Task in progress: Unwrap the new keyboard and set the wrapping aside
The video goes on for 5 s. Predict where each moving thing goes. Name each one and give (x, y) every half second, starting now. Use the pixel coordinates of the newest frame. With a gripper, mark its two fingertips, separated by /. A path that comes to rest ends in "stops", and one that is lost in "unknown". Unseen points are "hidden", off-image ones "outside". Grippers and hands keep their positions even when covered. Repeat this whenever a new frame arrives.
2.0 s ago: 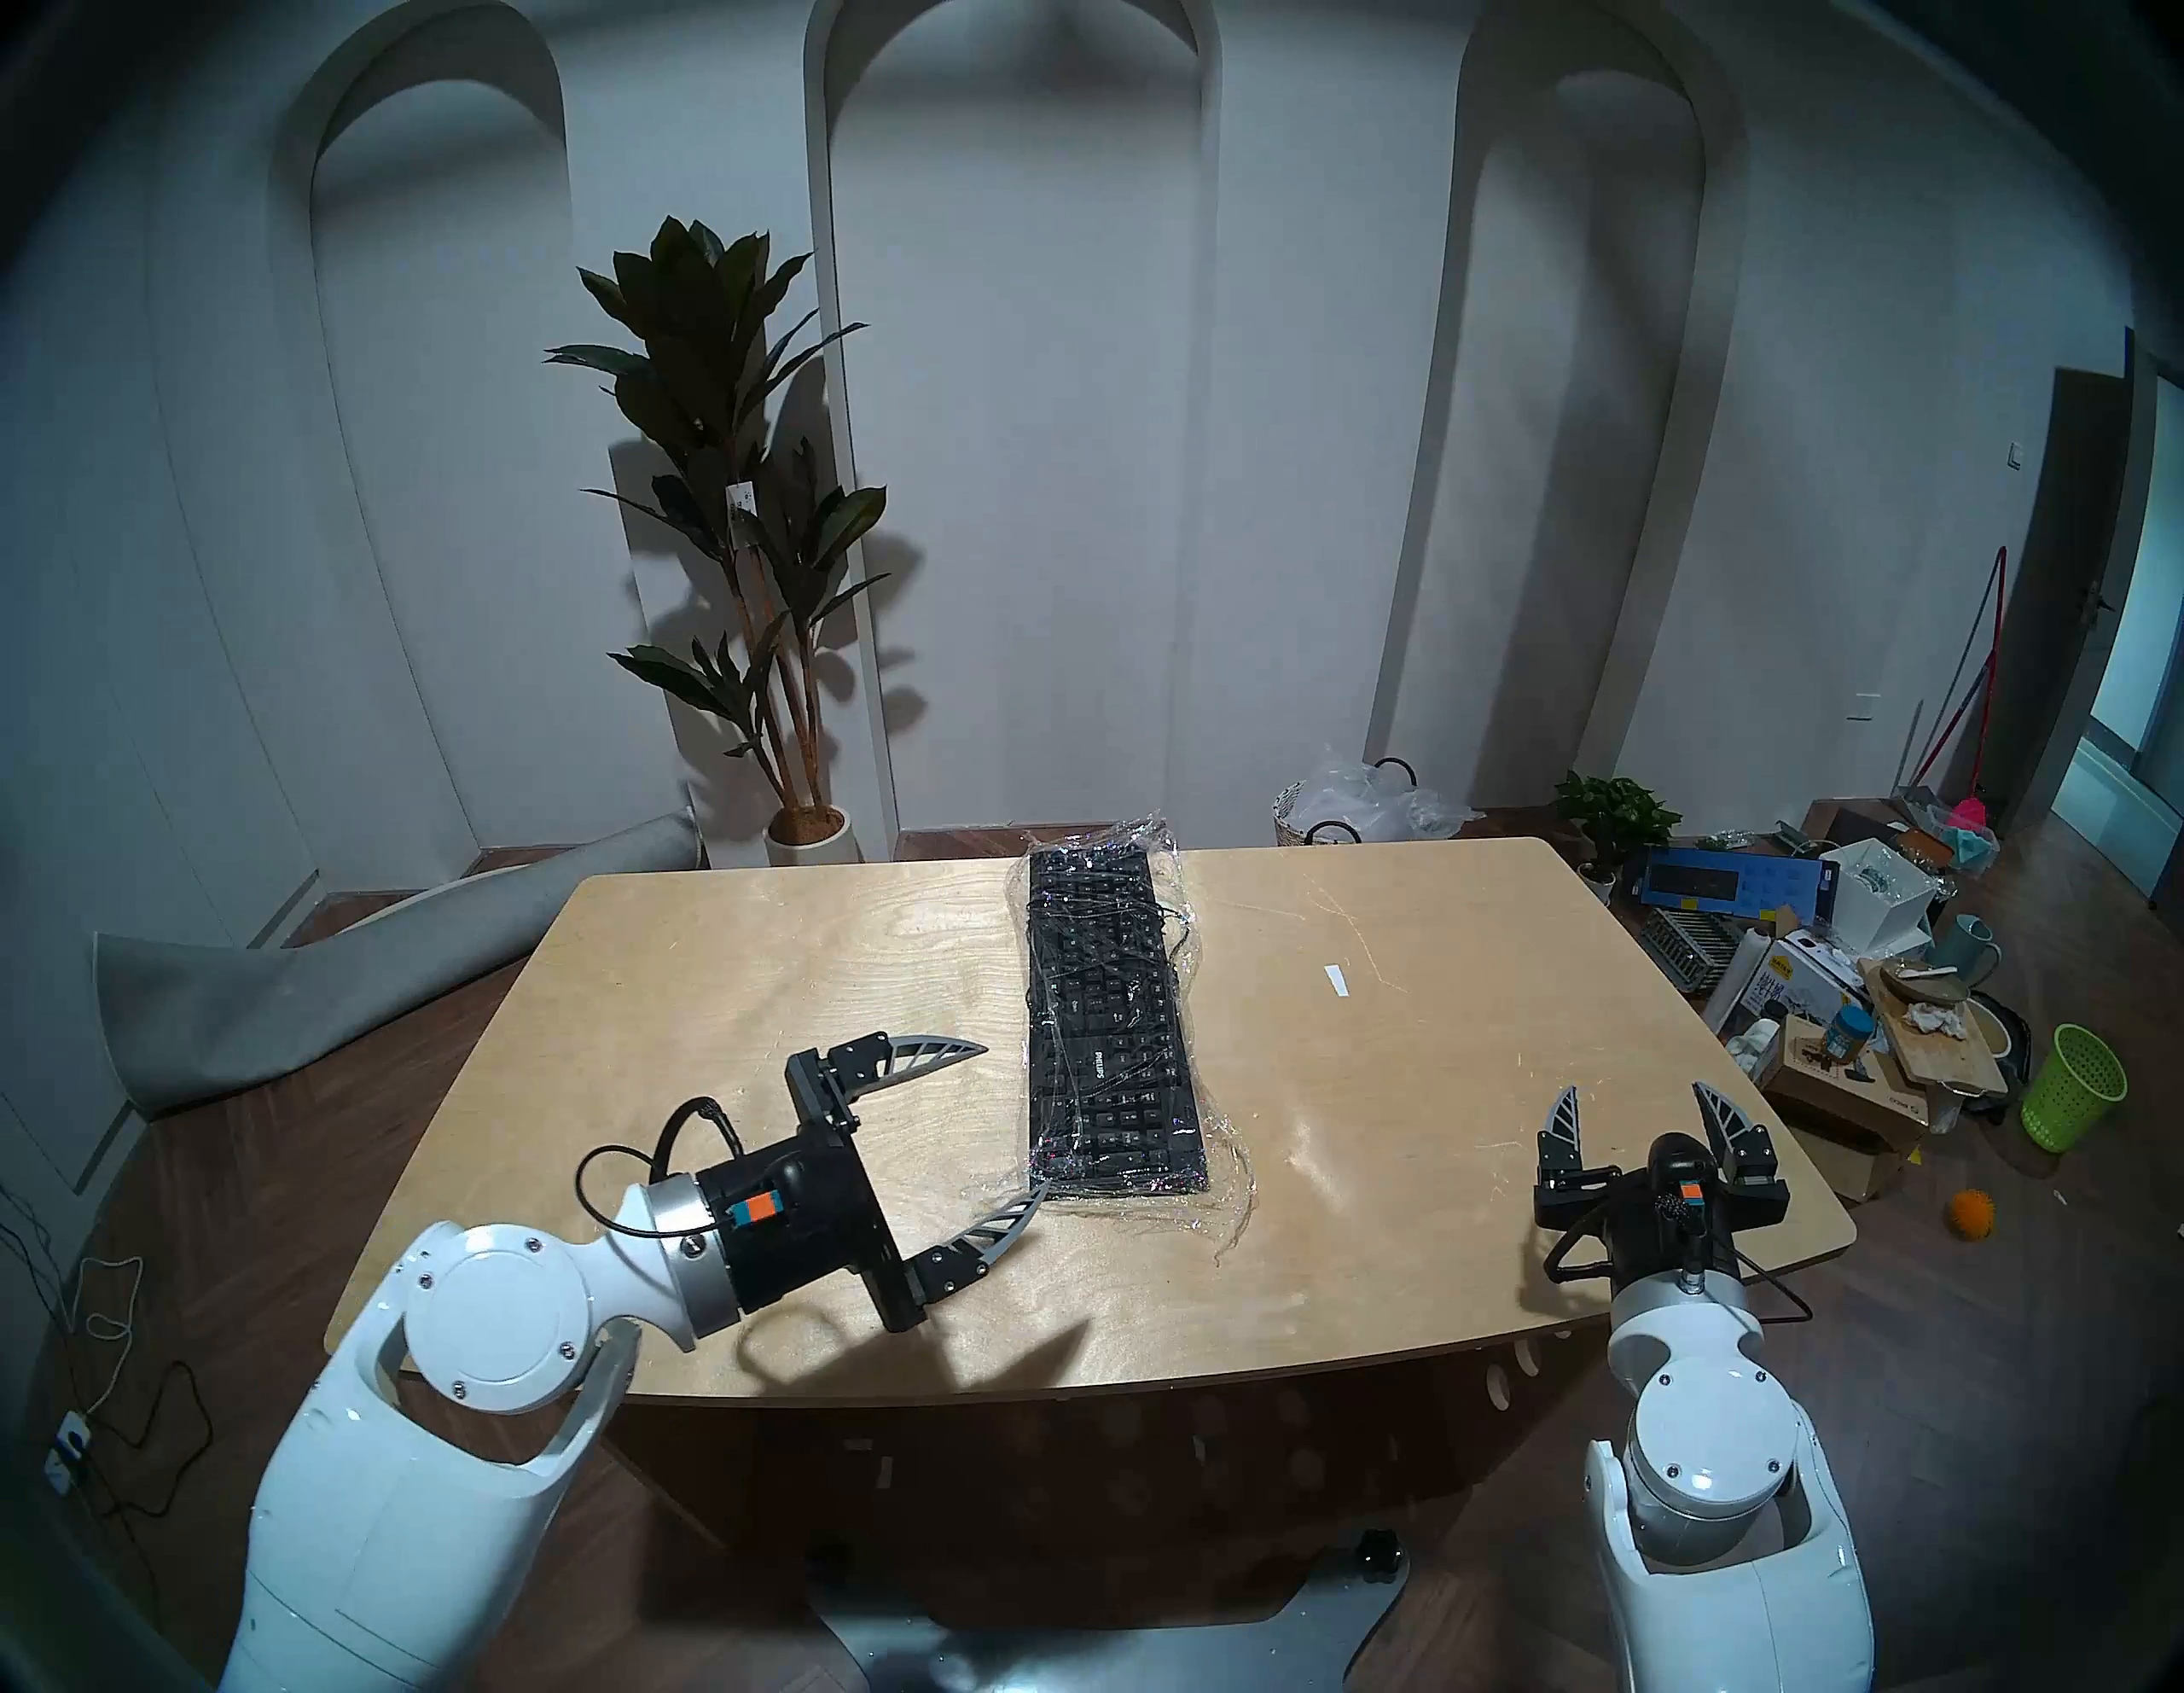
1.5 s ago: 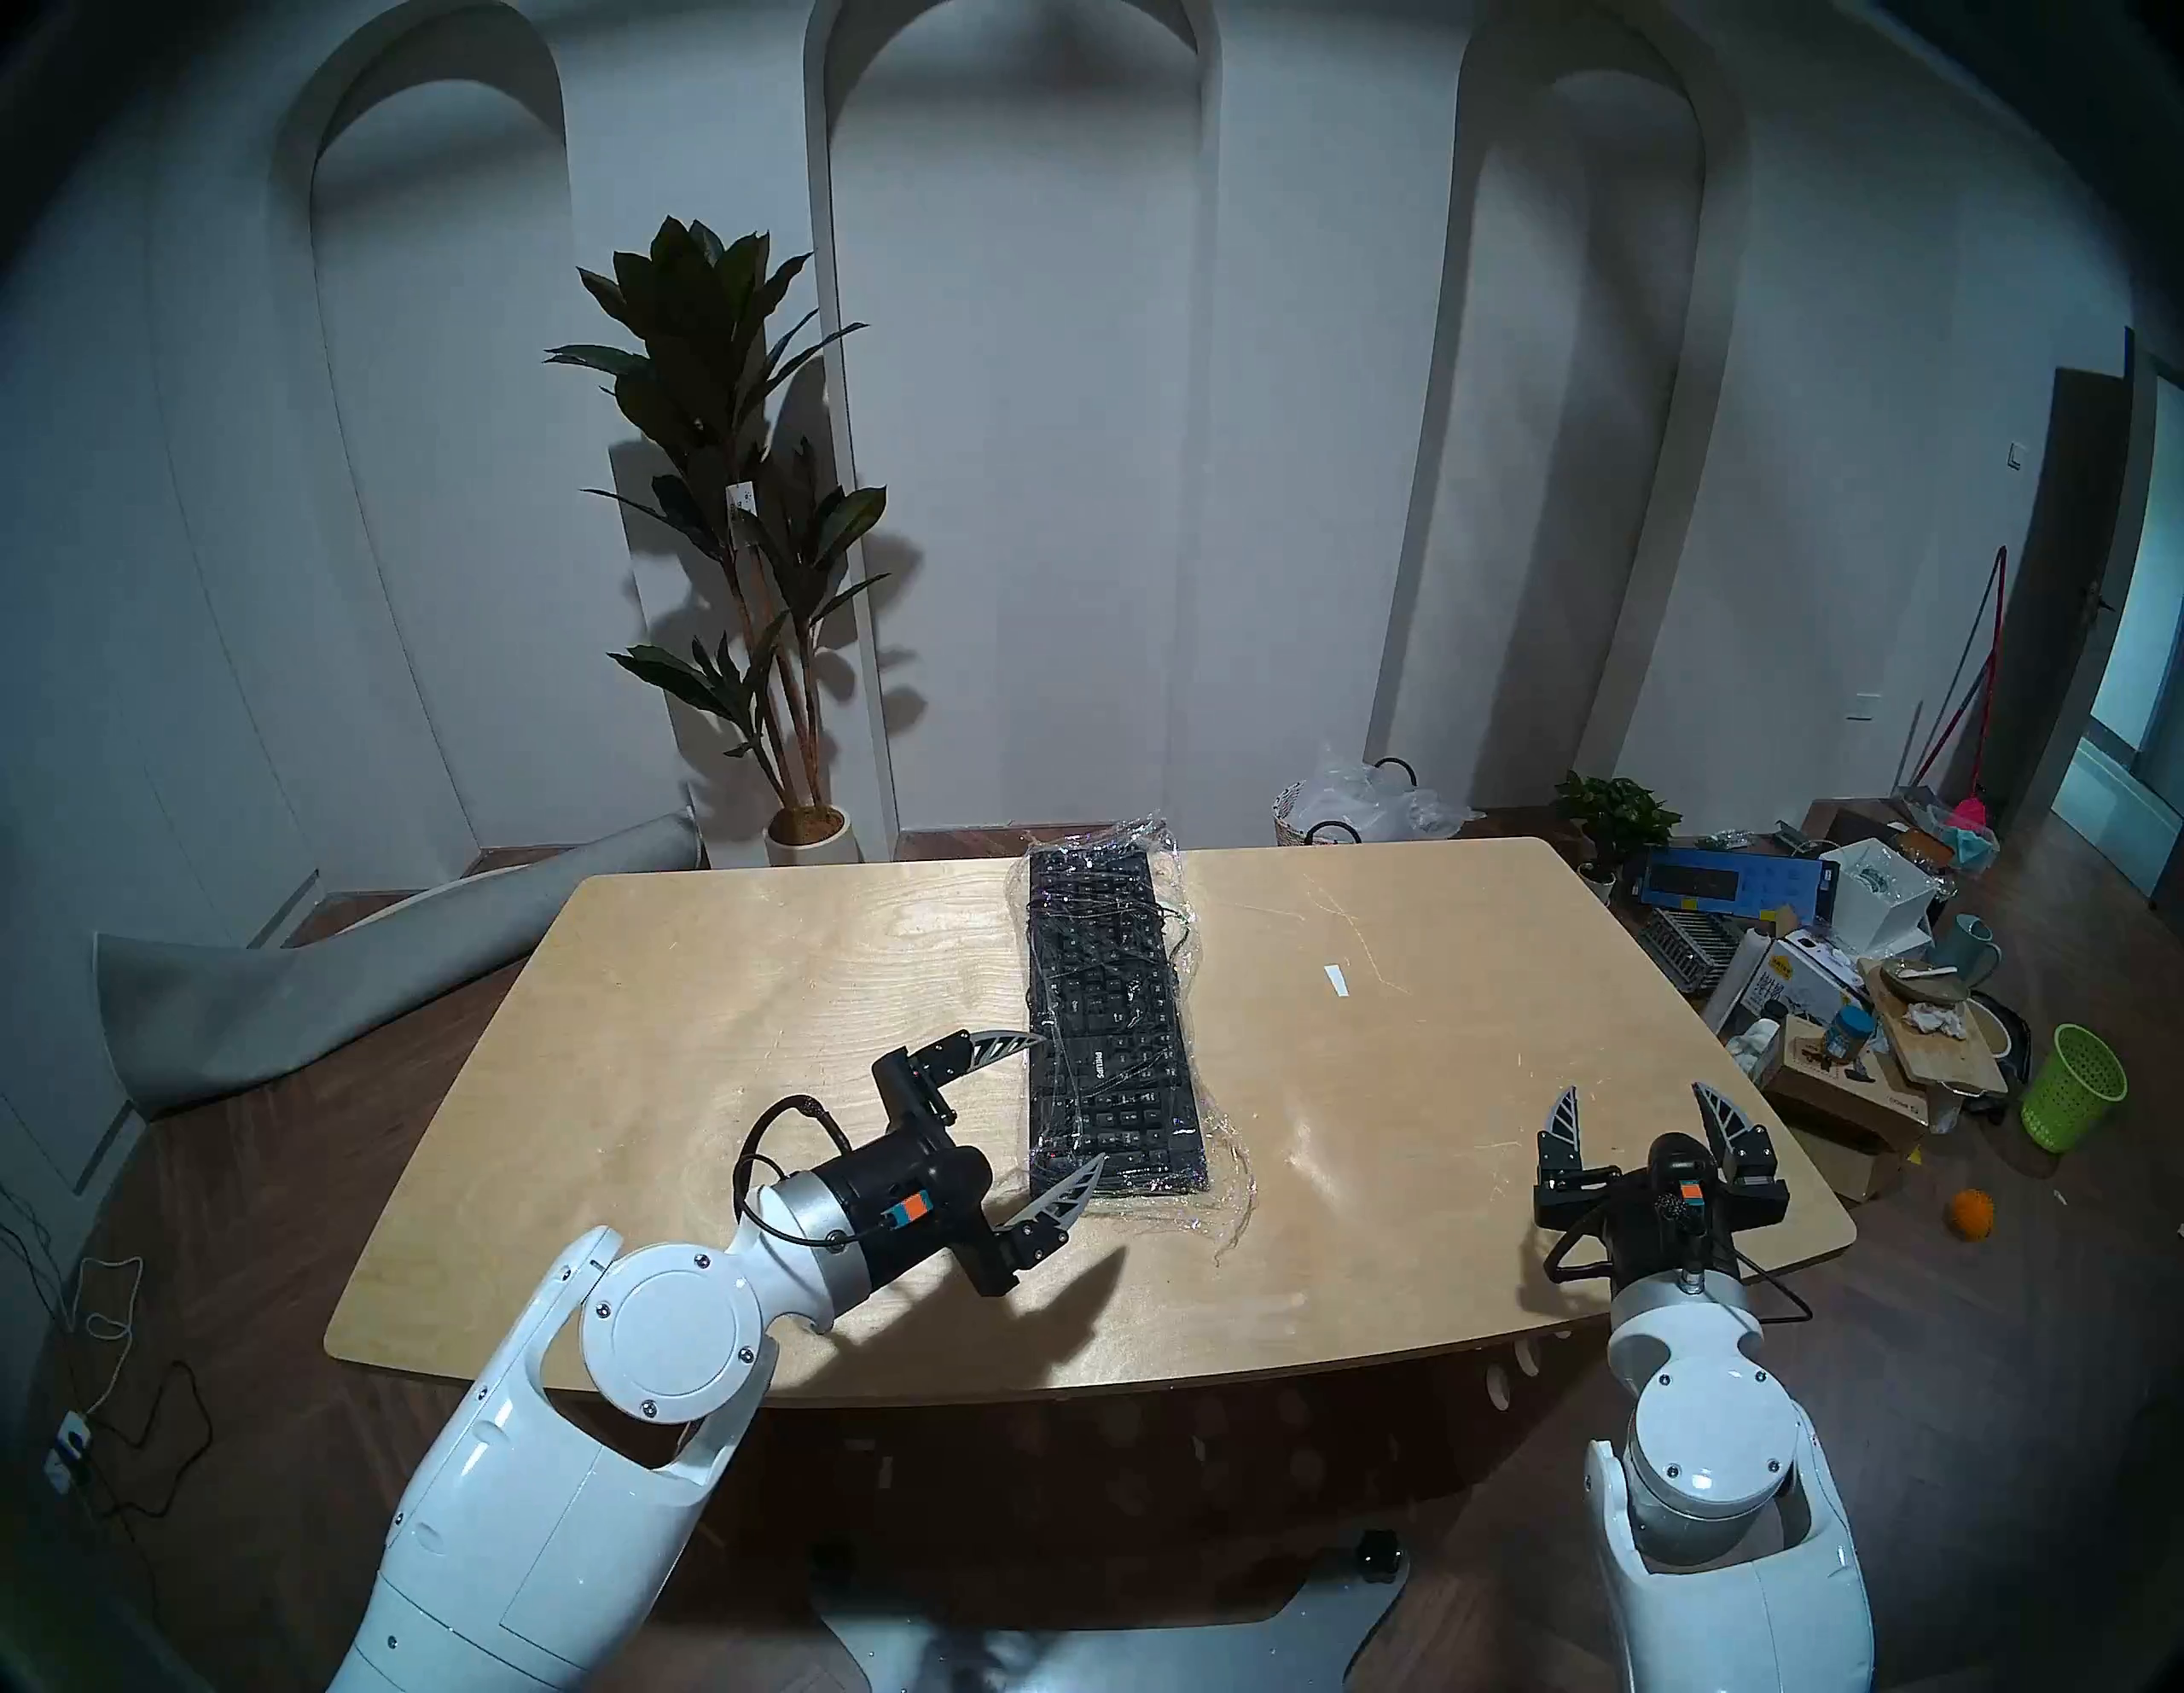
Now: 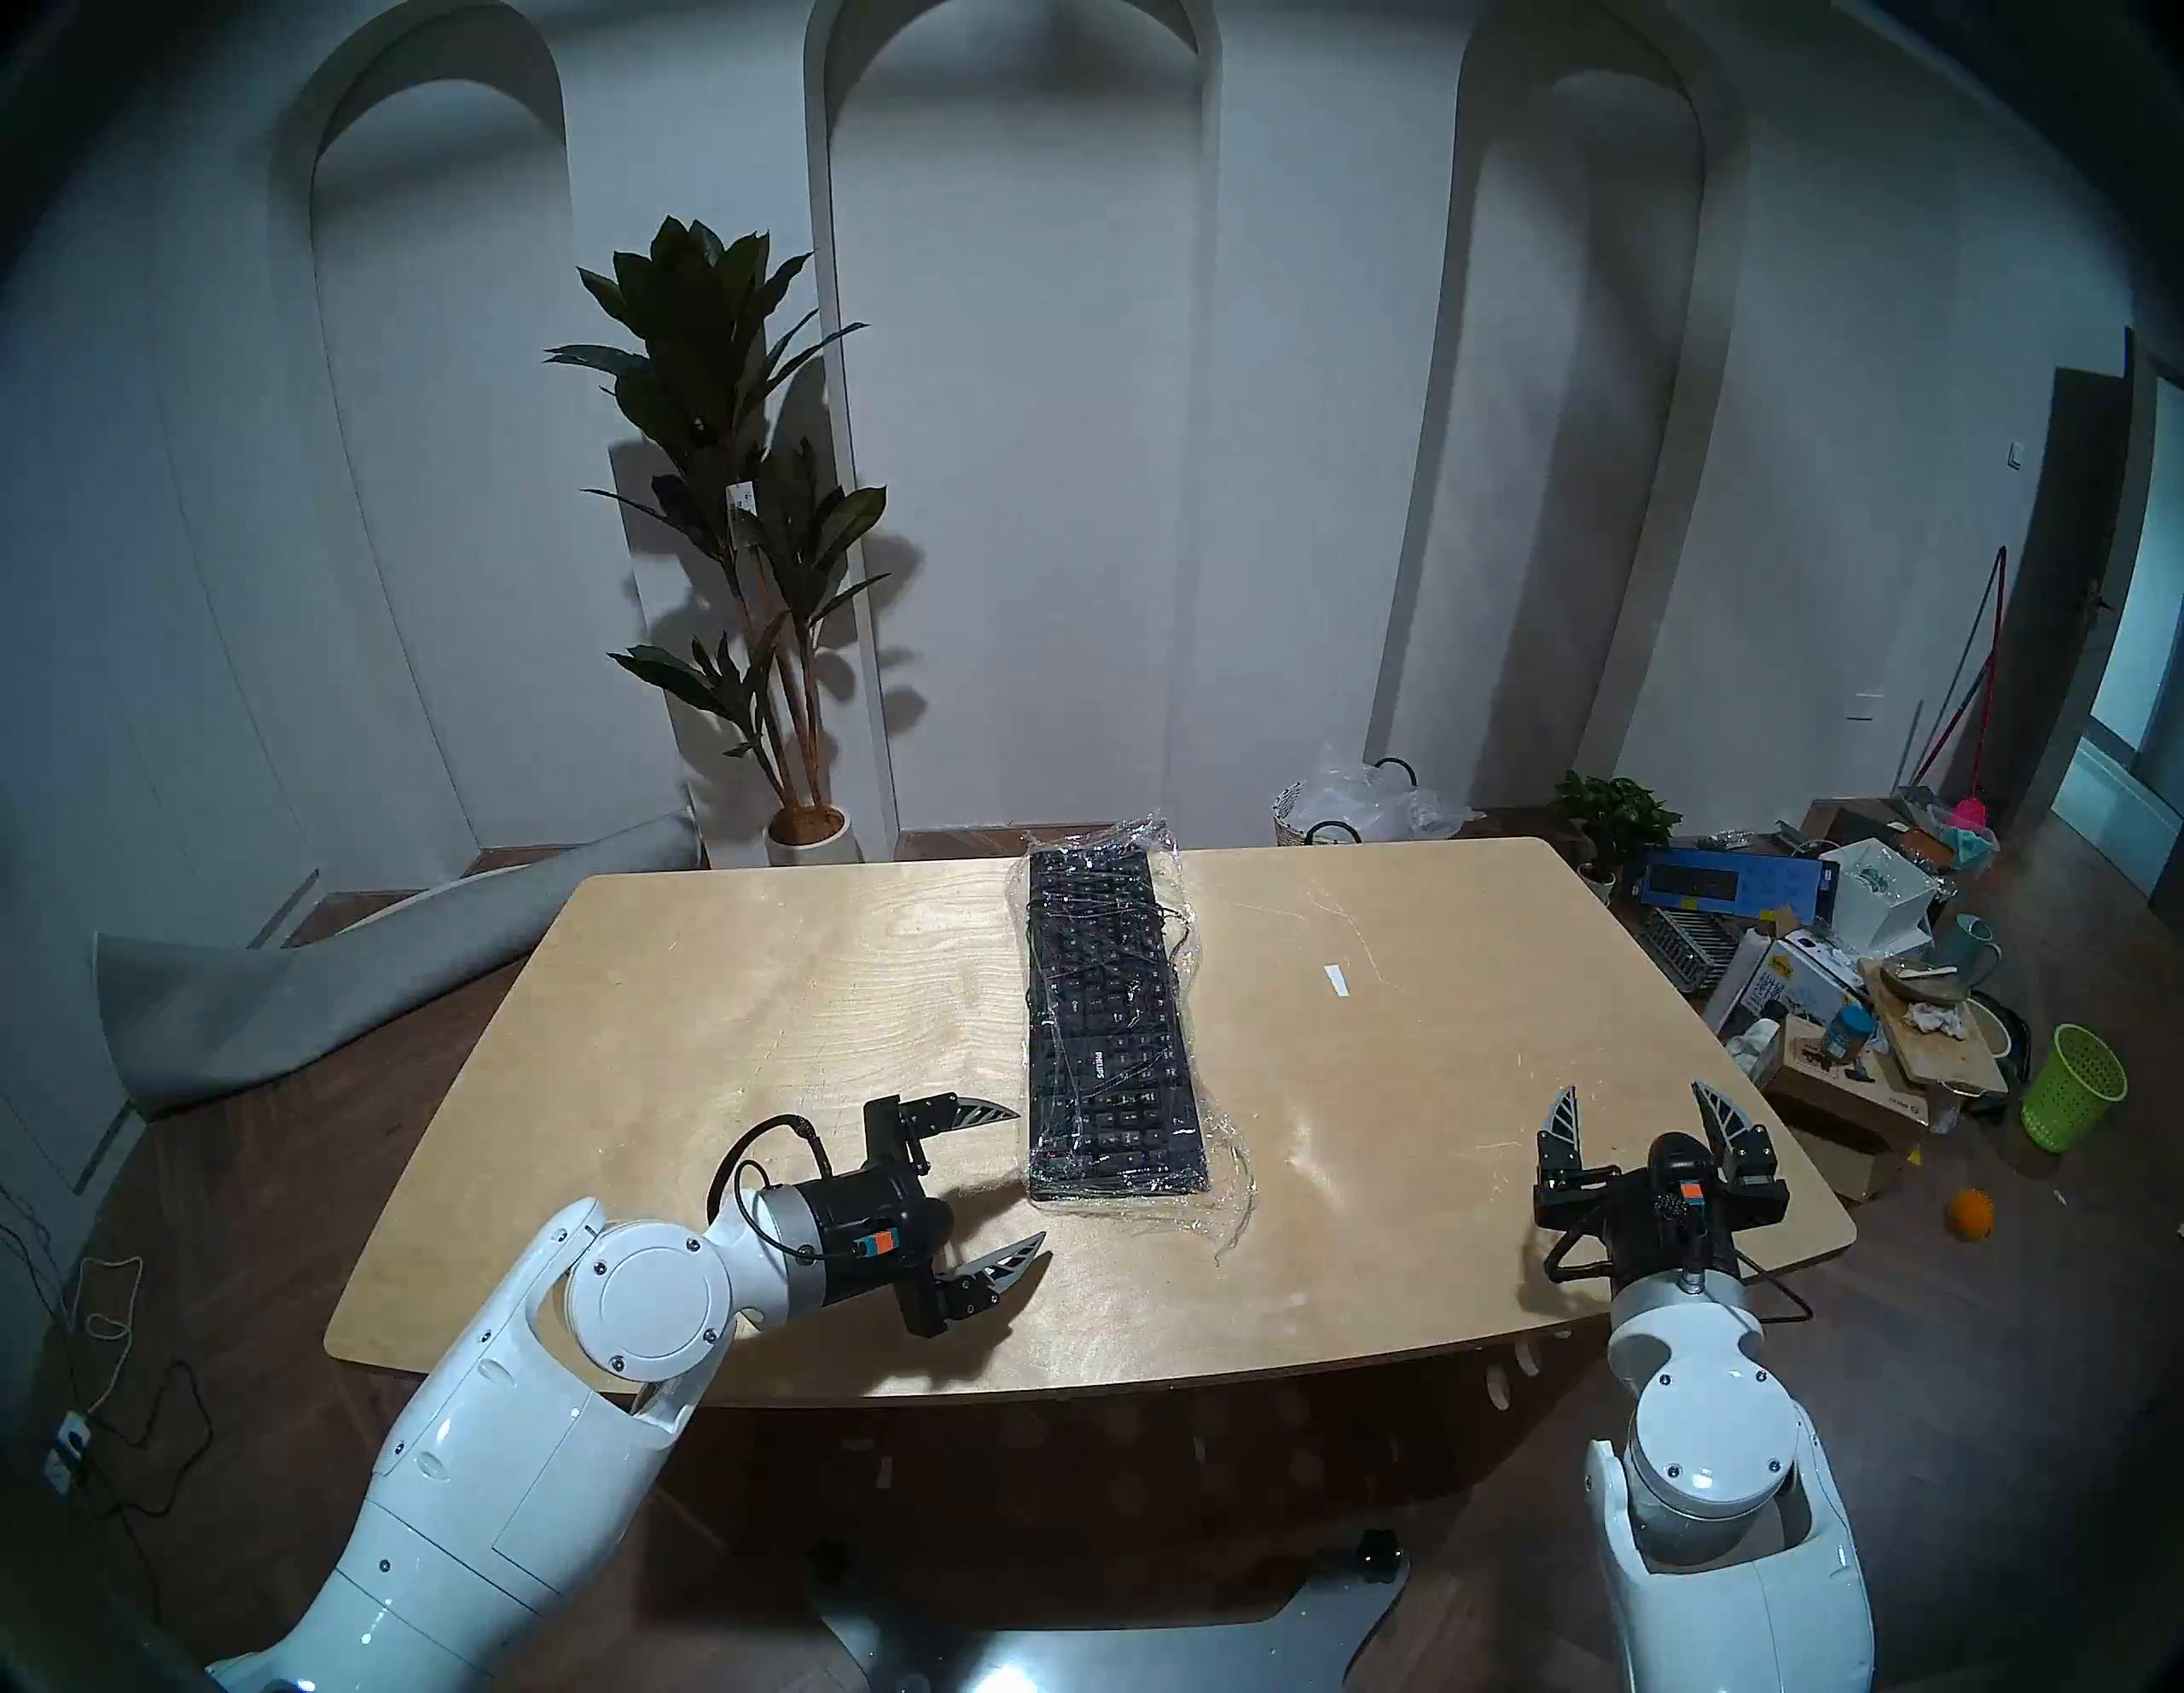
clear plastic wrap: (1116, 1027) (1116, 1027) (1116, 1027) (1109, 1017) (1104, 1015) (1041, 930) (855, 776) (627, 710) (605, 747) (691, 870) (730, 951)
robot's left gripper: (1018, 1122)/(1042, 1230) (1009, 1114)/(1032, 1219) (1008, 1105)/(1033, 1206) (1022, 1150)/(1022, 1154) (1001, 1157)/(1001, 1161) (916, 931)/(918, 933) (633, 585)/(637, 586) (415, 412)/(419, 411) (601, 462)/(605, 462) (685, 648)/(689, 649) (771, 868)/(774, 870)

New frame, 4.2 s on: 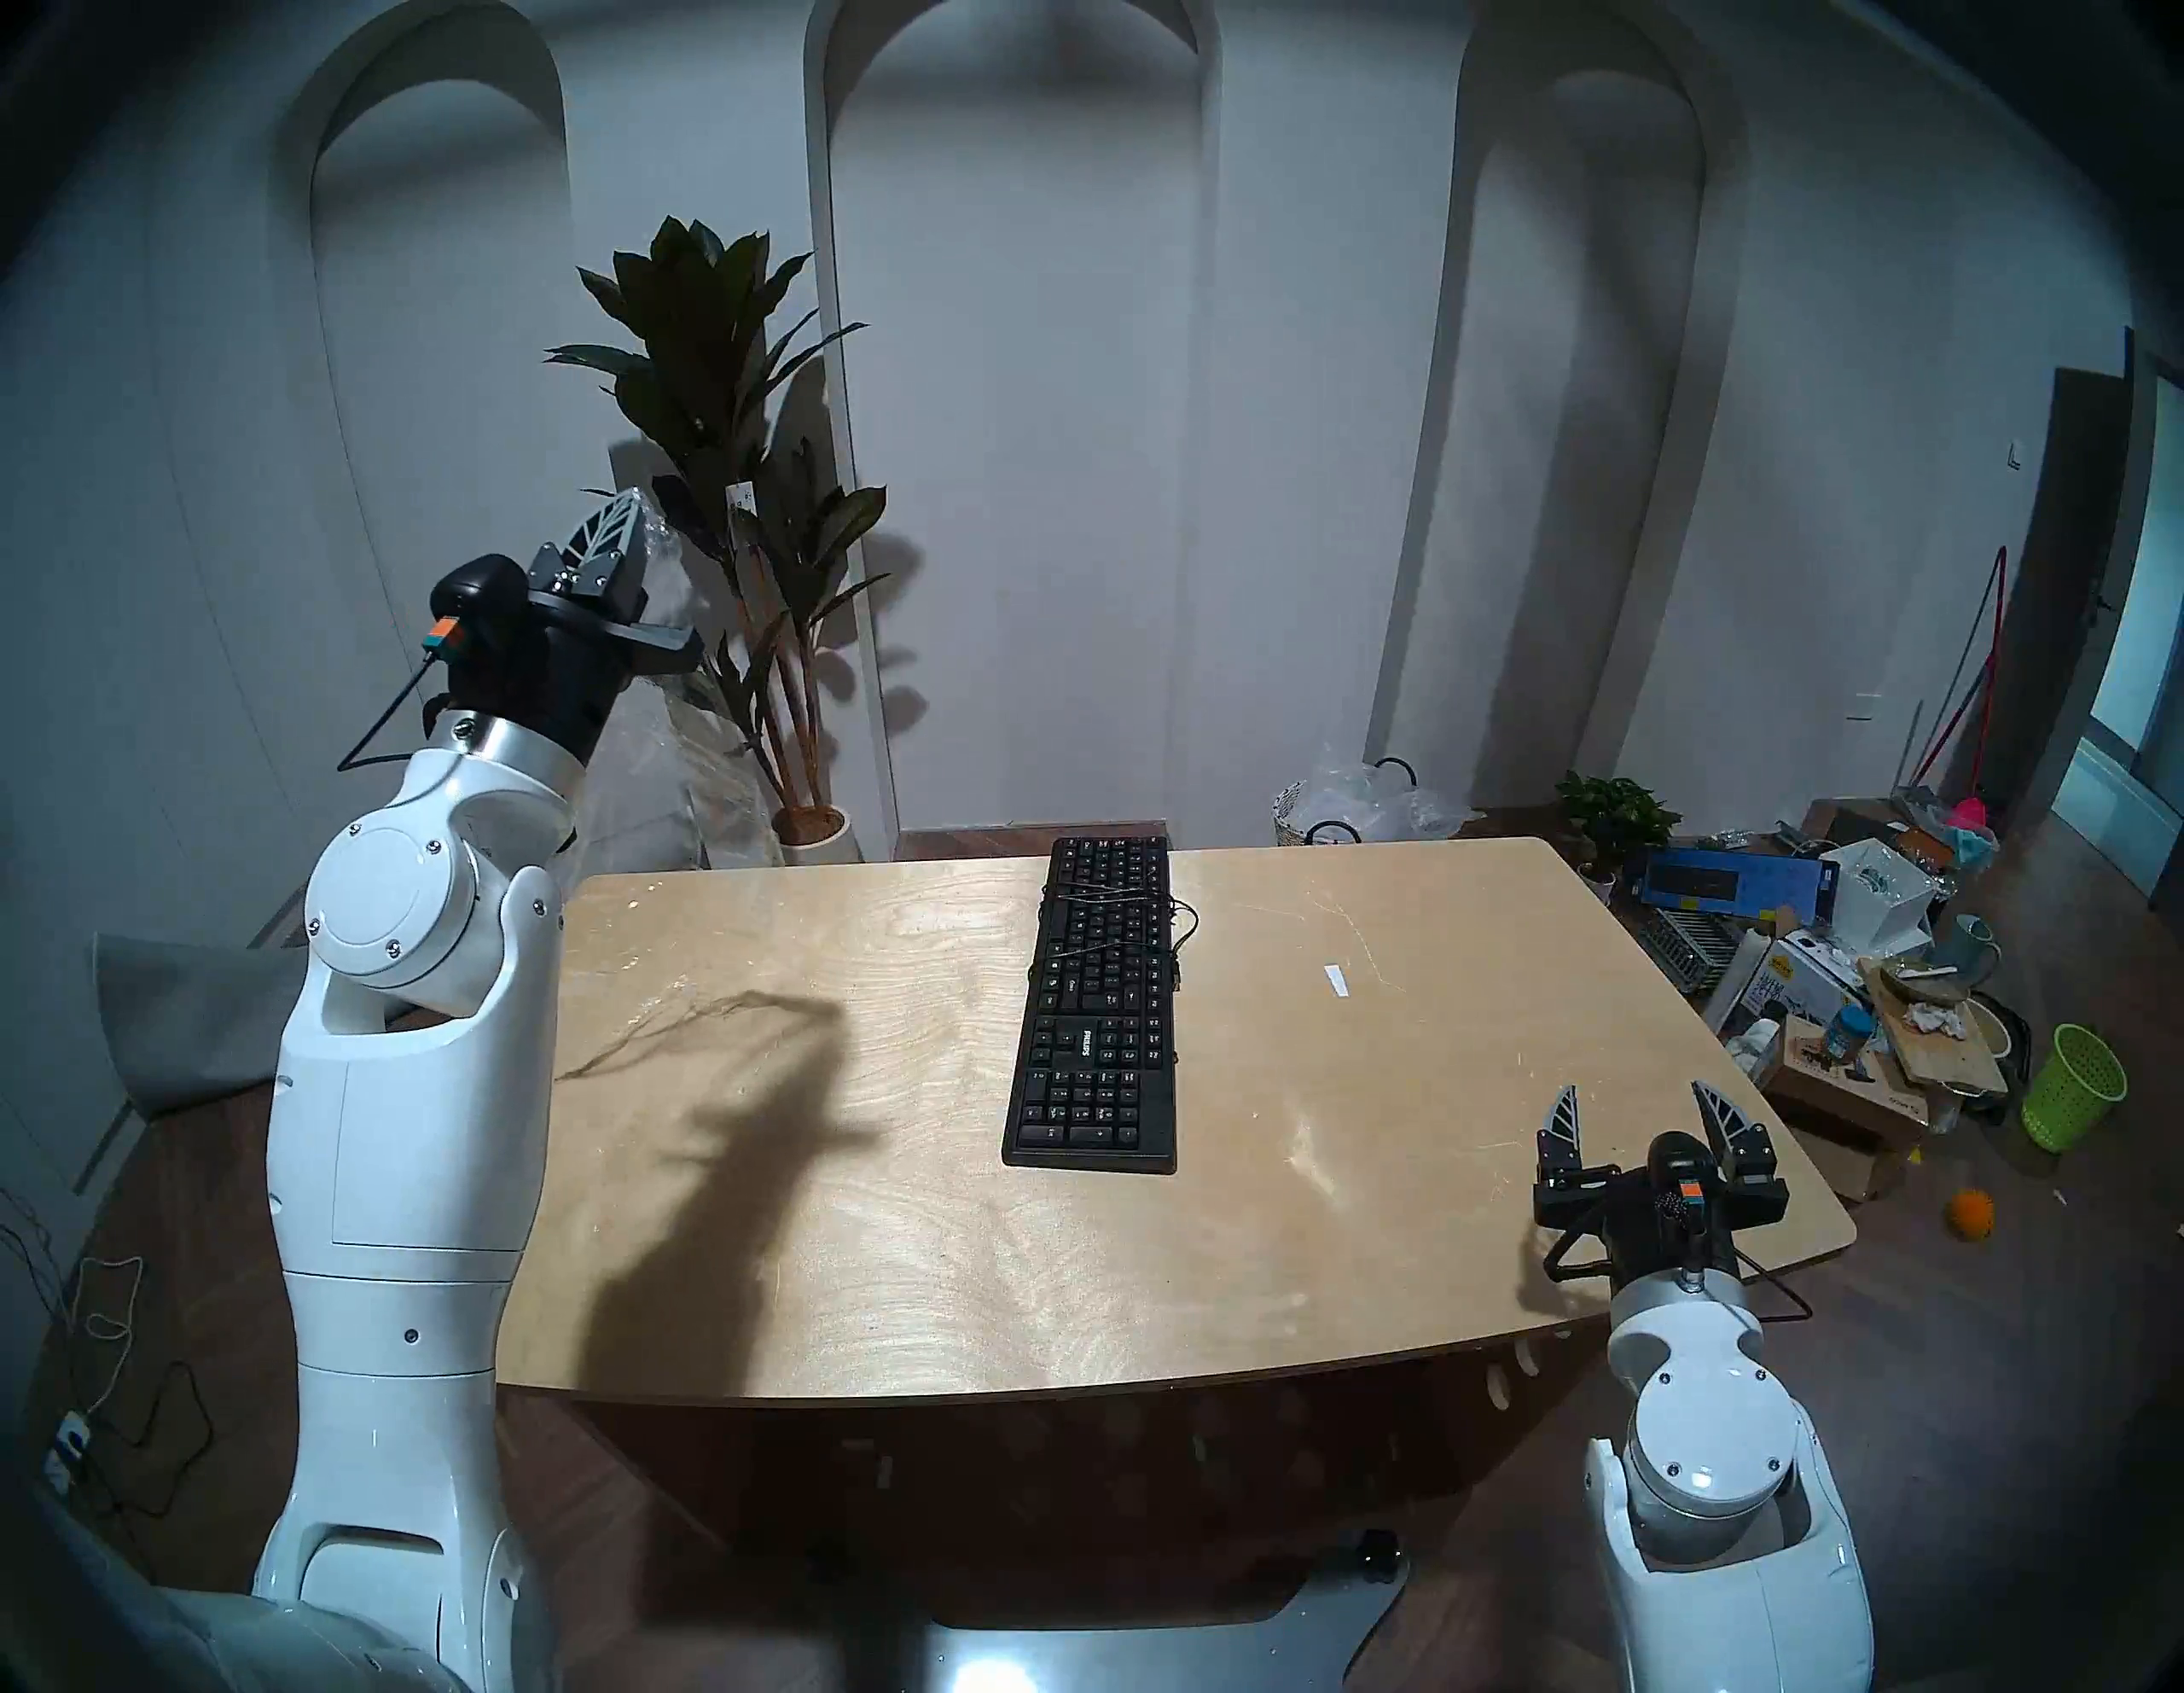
clear plastic wrap: (648, 771) (720, 935) (737, 962) (754, 989) (759, 1025) (745, 1027) (725, 995) (713, 984) (715, 1003) stops
robot's left gripper: (633, 495)/(637, 496) (722, 740)/(725, 740) (798, 935)/(846, 968) (816, 884)/(880, 949) (810, 1070)/(838, 1159) (686, 991)/(685, 1087) (675, 814)/(649, 913) (713, 737)/(684, 831) (733, 865)/(705, 959) (670, 918)/(610, 1000) (653, 827)/(588, 907)

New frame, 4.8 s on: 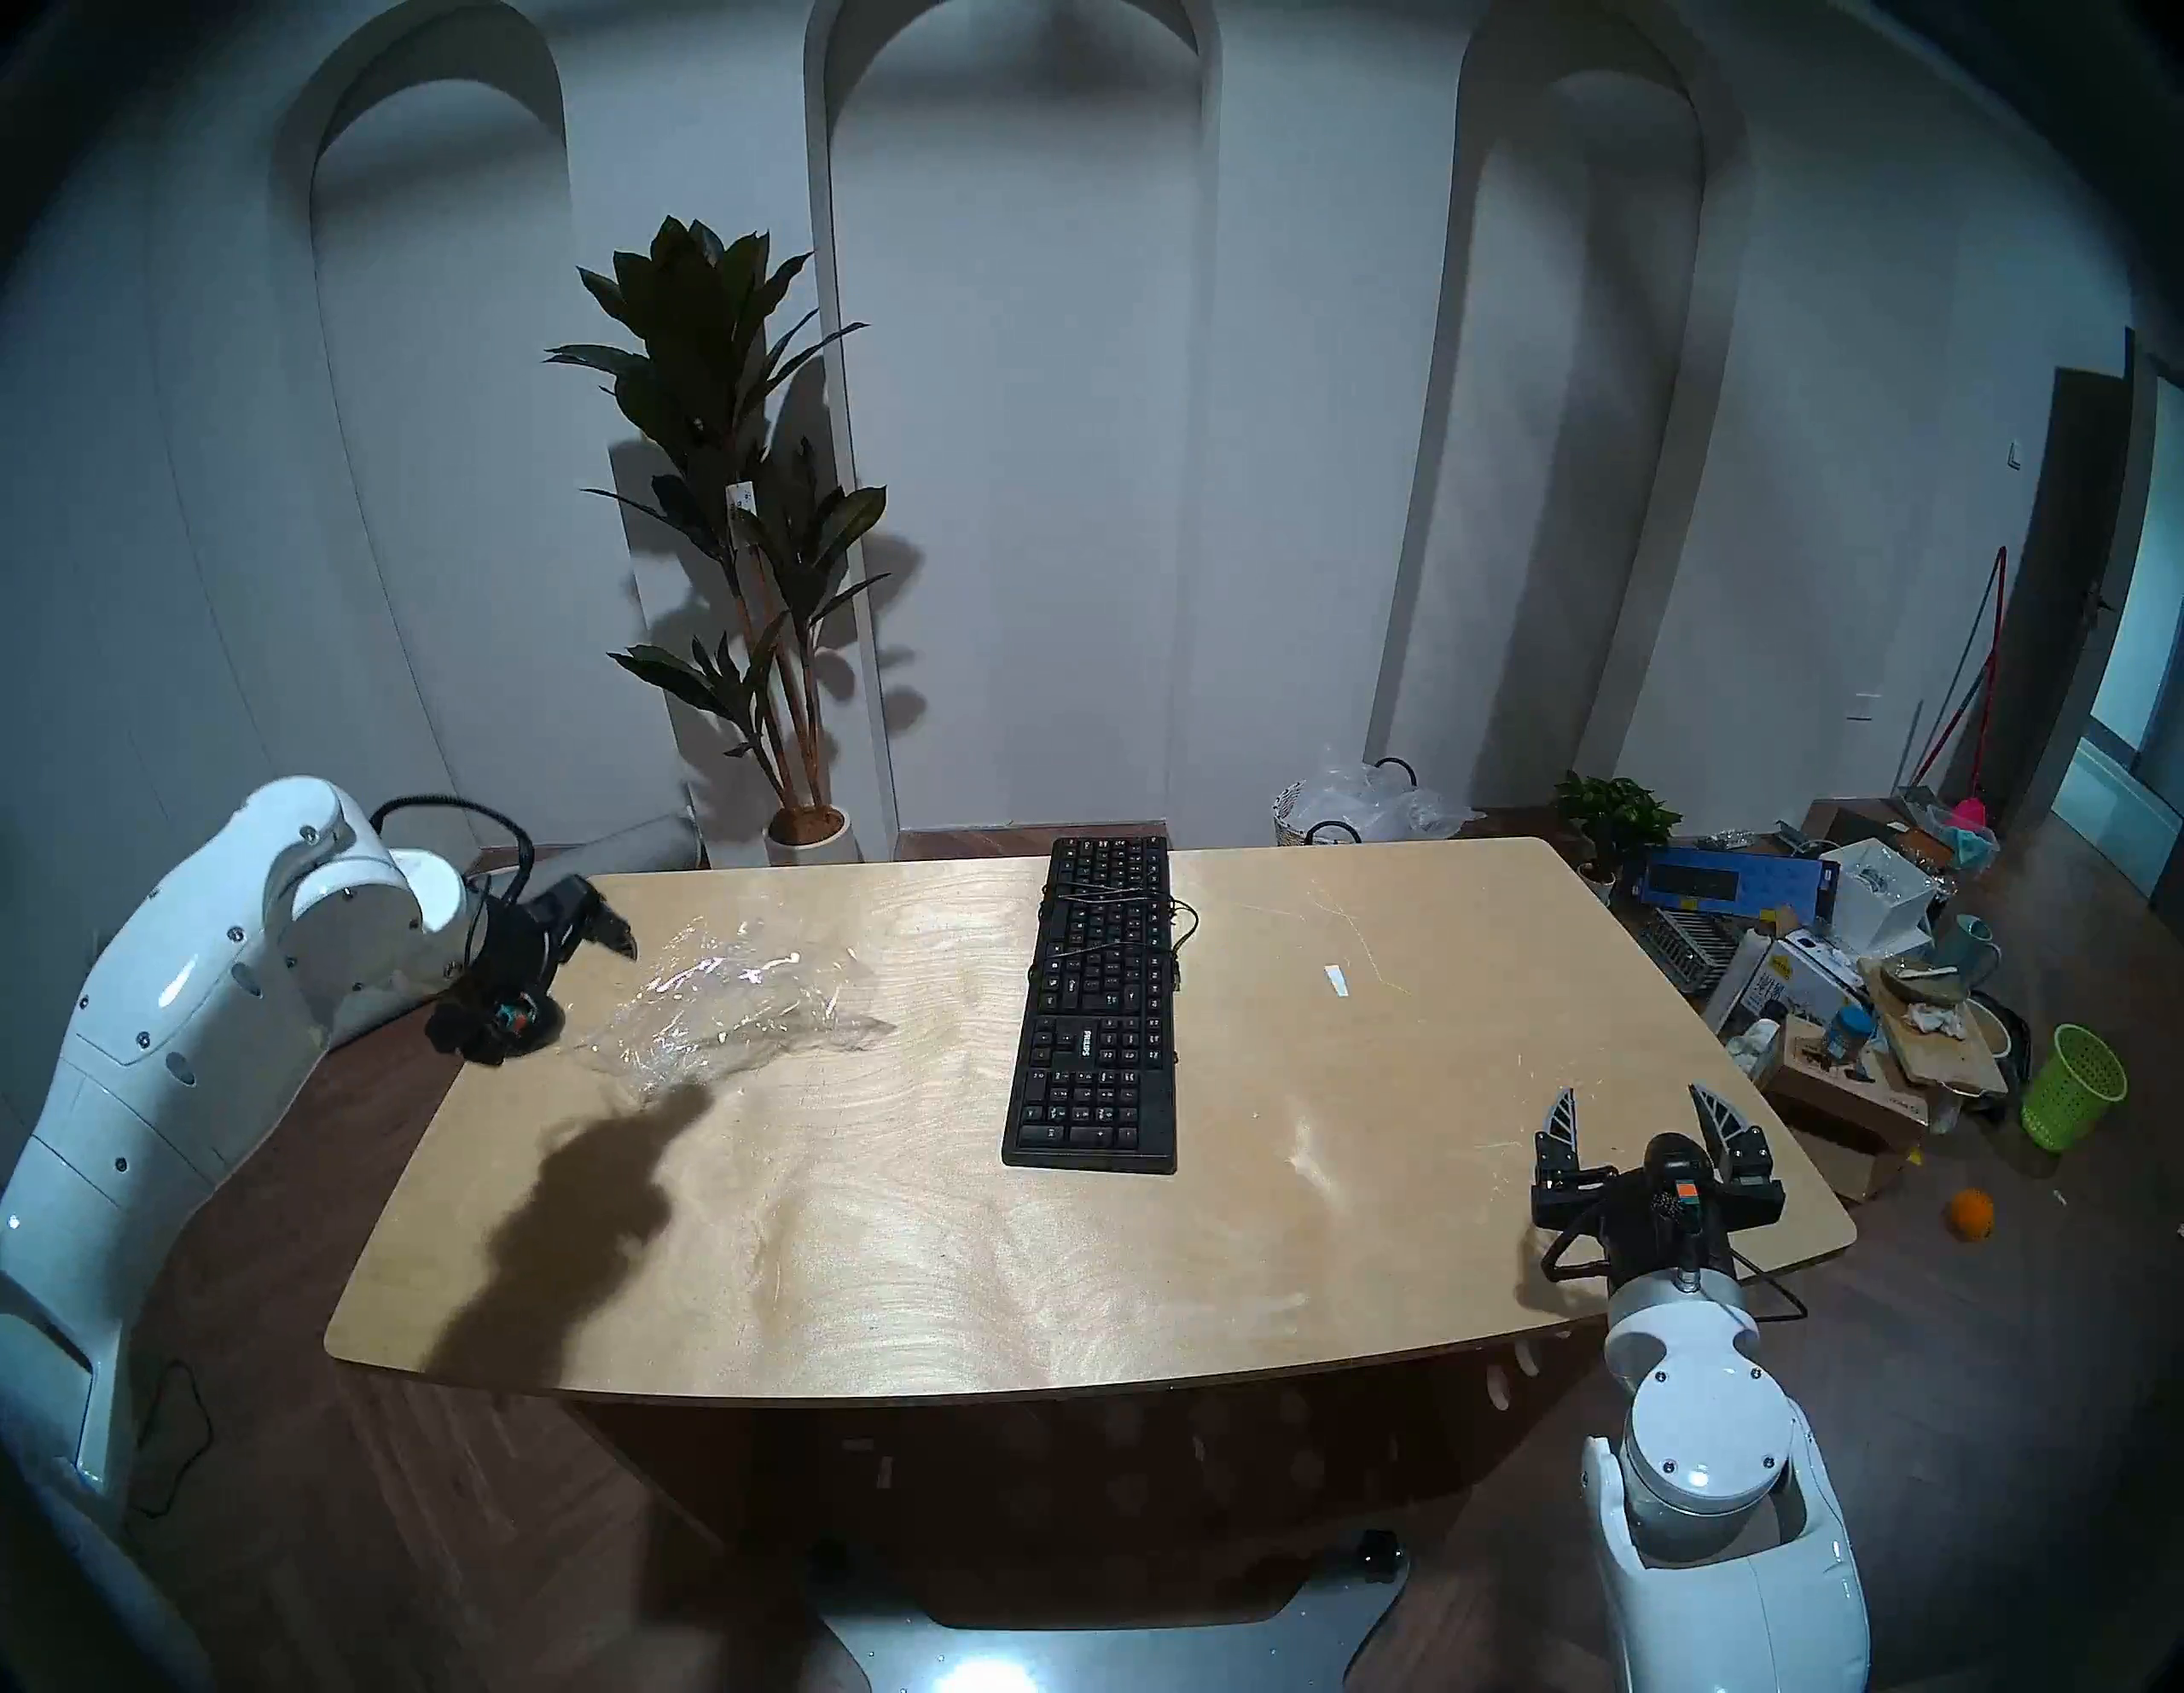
clear plastic wrap: (720, 1014) (729, 1022) (738, 1030) (754, 1035) (775, 1024) (777, 956) (793, 918) (794, 919) (781, 927) (764, 935) (737, 925)
robot's left gripper: (630, 958)/(558, 1032) (737, 692)/(673, 774) (704, 582)/(637, 663) (655, 975)/(573, 1031) (846, 802)/(780, 870) (866, 632)/(798, 706) (836, 590)/(767, 666) (787, 597)/(722, 675) (745, 625)/(682, 704) (708, 643)/(647, 721) (652, 641)/(592, 721)
robot's right gripper: (1686, 1088)/(1568, 1090) (1684, 1092)/(1567, 1094) (1685, 1089)/(1567, 1092) (1684, 1092)/(1566, 1094) (1533, 999)/(1416, 1016) (1270, 941)/(1162, 988) (1034, 965)/(940, 1046) (933, 964)/(851, 1056) (901, 913)/(825, 1001) (905, 881)/(835, 964) (883, 893)/(881, 896)

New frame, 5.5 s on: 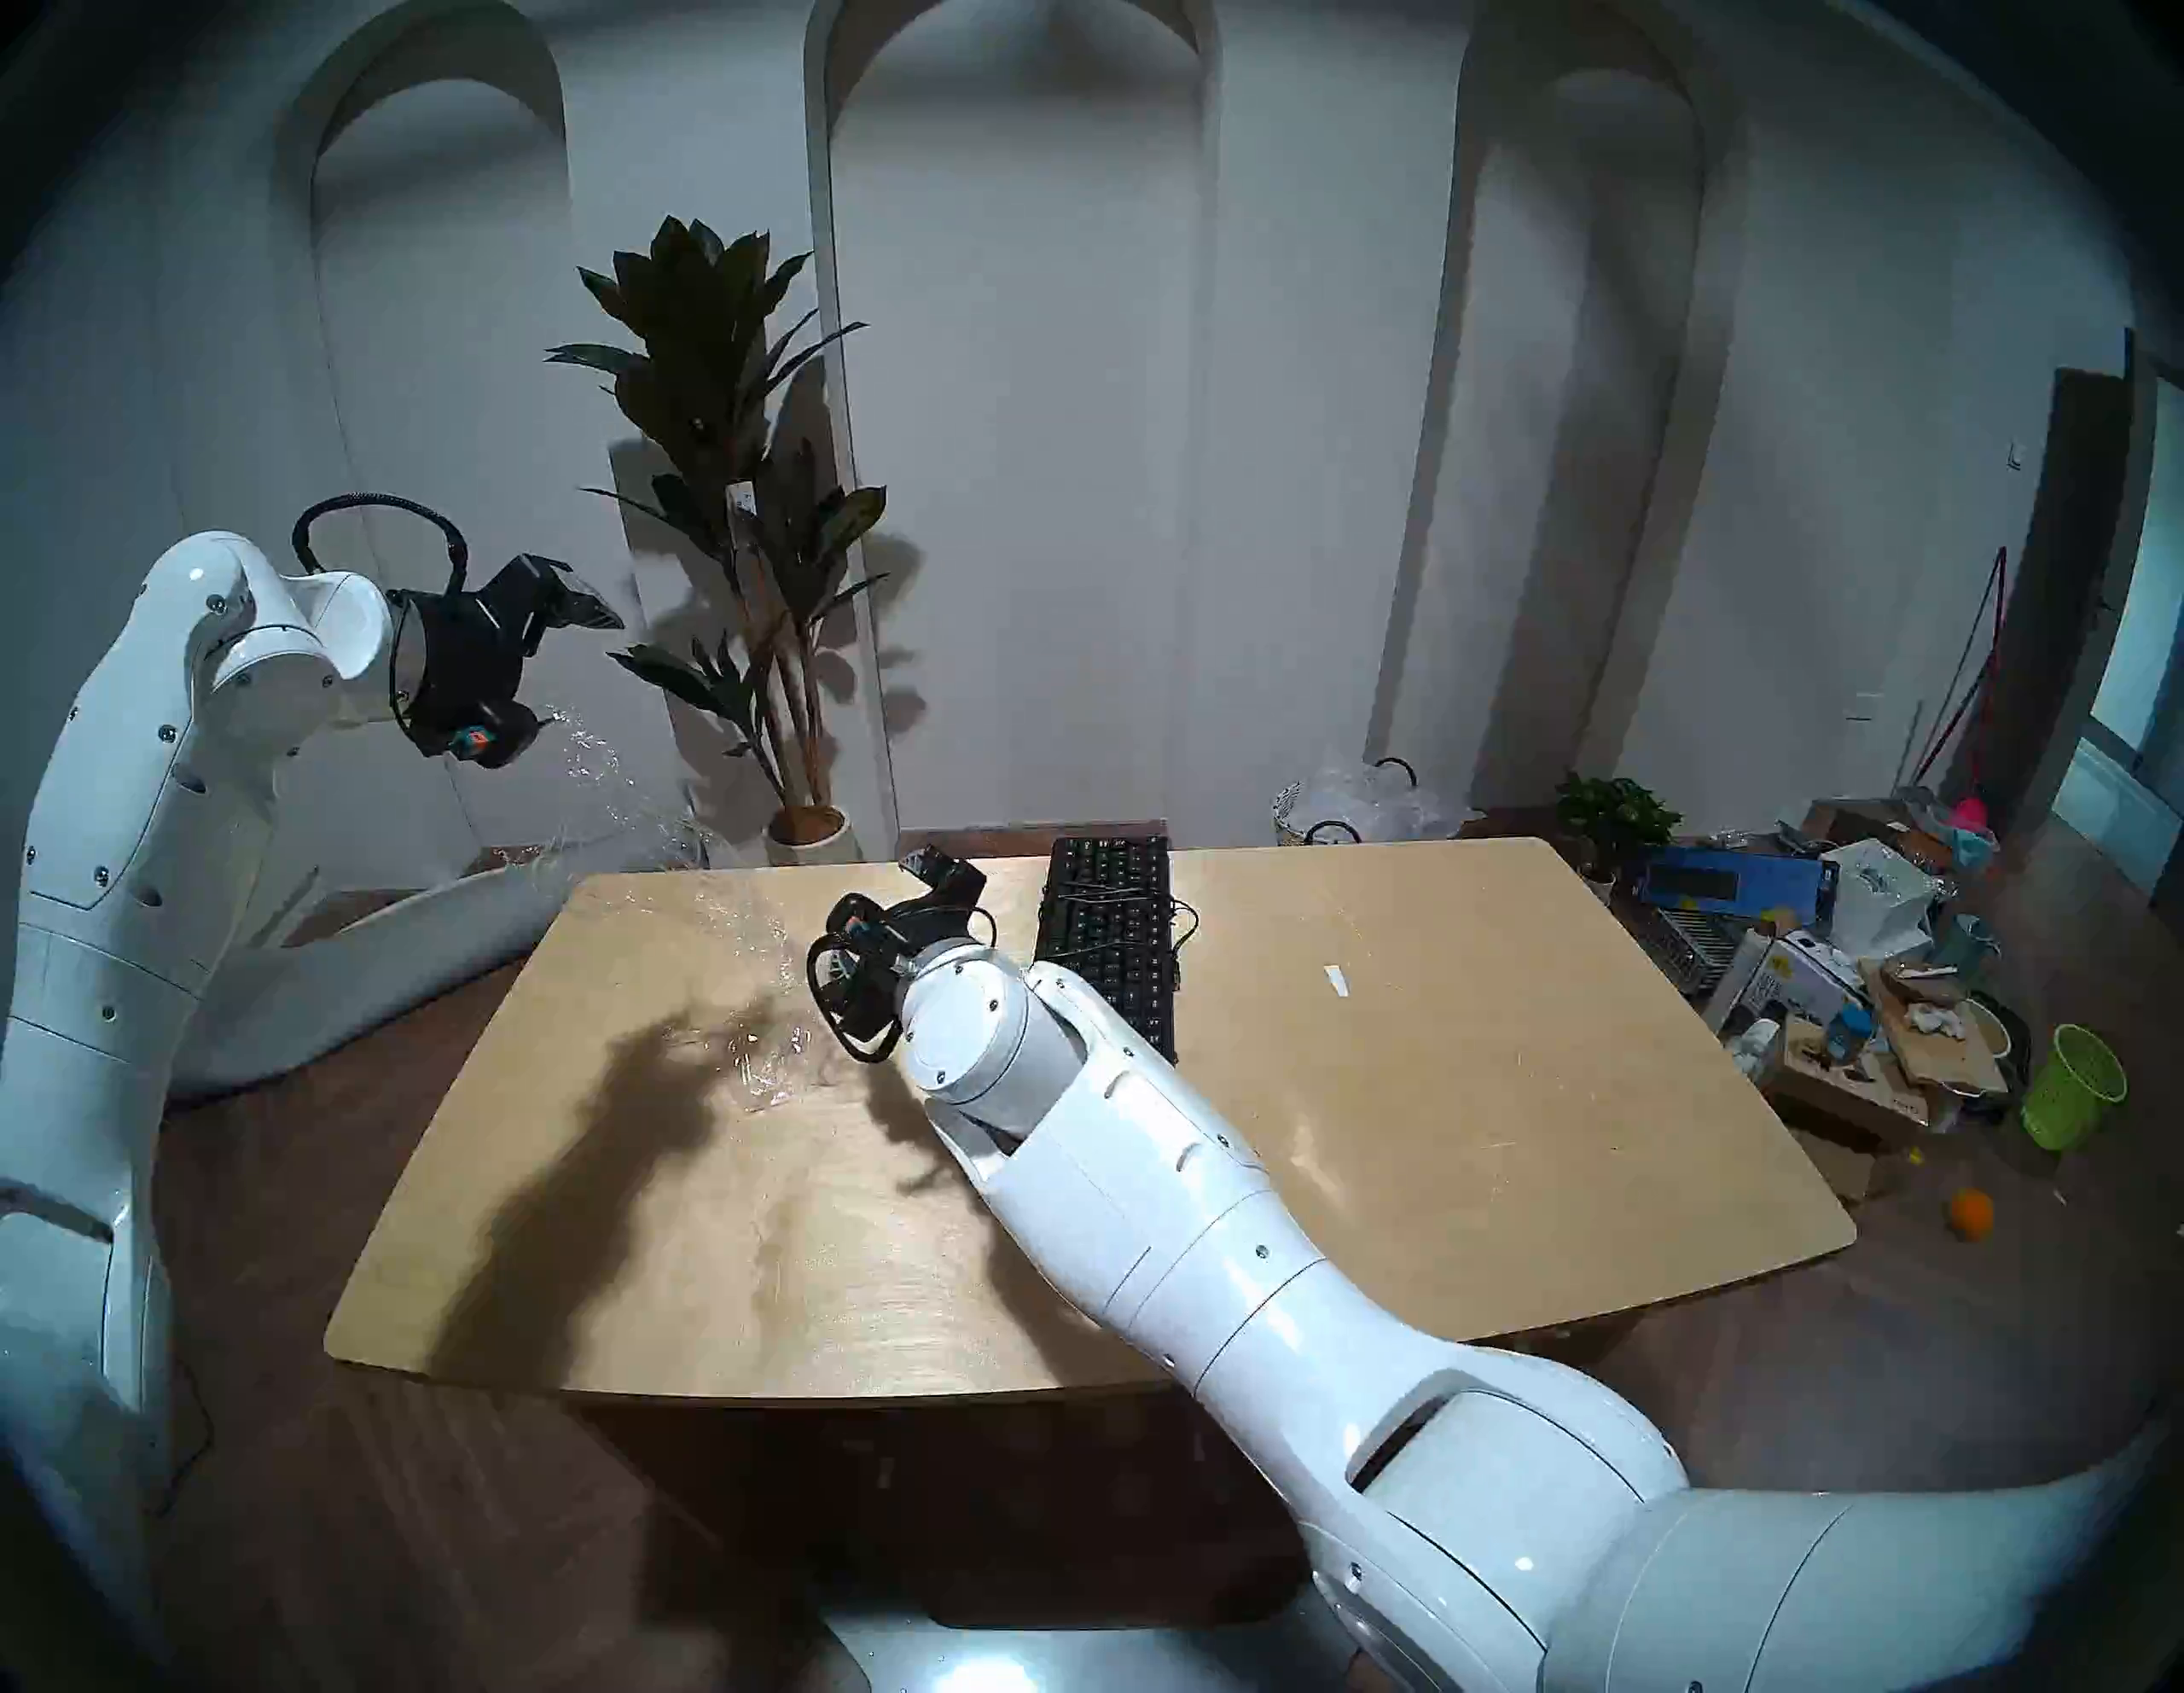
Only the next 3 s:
clear plastic wrap: (700, 918) (665, 915) (691, 917) (721, 945) (752, 1006) (758, 1027) (758, 1027)
robot's left gripper: (613, 621)/(554, 702) (620, 595)/(562, 678) (635, 561)/(581, 648) (656, 535)/(606, 625) (595, 491)/(566, 592) (467, 483)/(496, 589) (513, 528)/(557, 627)
robot's right gripper: (889, 870)/(834, 943) (842, 887)/(790, 968) (823, 822)/(762, 899) (848, 697)/(762, 753) (922, 652)/(826, 684) (1215, 594)/(1119, 600) (1349, 671)/(1256, 668)

